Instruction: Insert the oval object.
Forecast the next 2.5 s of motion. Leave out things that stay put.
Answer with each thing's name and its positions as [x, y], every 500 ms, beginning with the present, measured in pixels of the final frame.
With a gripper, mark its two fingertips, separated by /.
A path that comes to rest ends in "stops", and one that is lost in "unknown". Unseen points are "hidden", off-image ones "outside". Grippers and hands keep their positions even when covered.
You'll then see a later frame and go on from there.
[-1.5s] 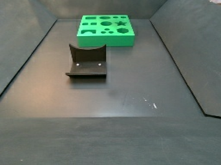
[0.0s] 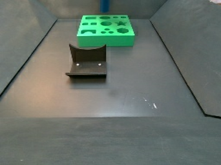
blue oval peg: [105, 4] [105, 4] [107, 7] [108, 8] [106, 8] [104, 9]
robot gripper: outside outside [113, 4]/[105, 3] [113, 5]/[105, 4] [111, 6]/[104, 4] [108, 9]/[102, 7]

